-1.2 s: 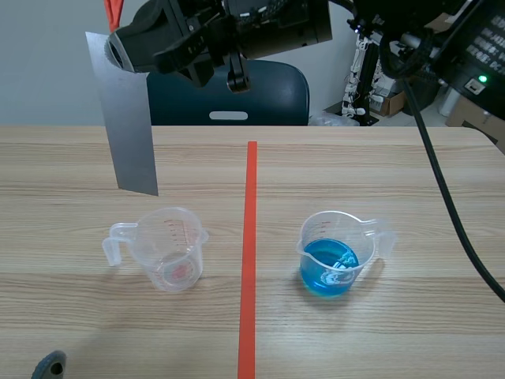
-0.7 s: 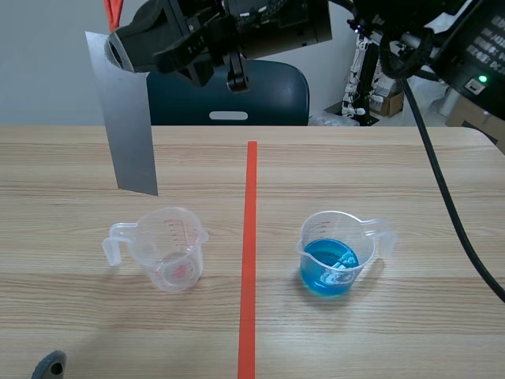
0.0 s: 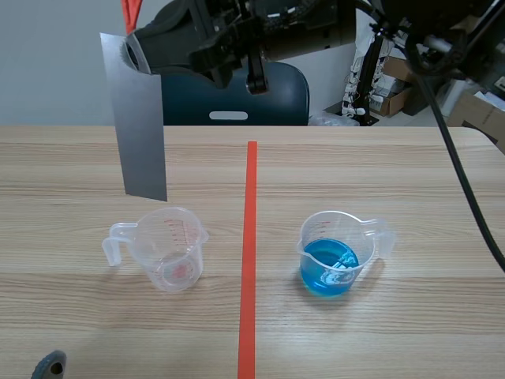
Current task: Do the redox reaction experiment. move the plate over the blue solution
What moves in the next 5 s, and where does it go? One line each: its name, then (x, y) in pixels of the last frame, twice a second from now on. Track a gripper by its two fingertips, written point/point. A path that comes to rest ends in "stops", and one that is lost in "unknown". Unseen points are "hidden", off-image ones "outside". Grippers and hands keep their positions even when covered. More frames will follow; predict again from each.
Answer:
metal plate with red tag: (138, 114) (252, 110) (369, 108) (372, 145) (368, 147) (369, 146) (370, 148) (370, 148) (382, 144) (387, 141) (387, 139)
robot's left gripper: outside/(47, 356) outside/(47, 357) outside (7, 222)/(8, 225) (75, 169)/(75, 171) (165, 178)/(165, 178) (206, 186)/(206, 186) (260, 181)/(260, 181) (278, 197)/(278, 197) (287, 202)/(287, 202) (287, 202)/(287, 202)
robot's right gripper: (142, 51)/(143, 50) (271, 47)/(271, 46) (409, 37)/(409, 37) (406, 86)/(406, 85) (397, 86)/(397, 85) (398, 88)/(398, 87) (398, 90)/(398, 89) (398, 90)/(398, 89) (414, 88)/(414, 87) (414, 81)/(414, 80) (414, 81)/(414, 80)

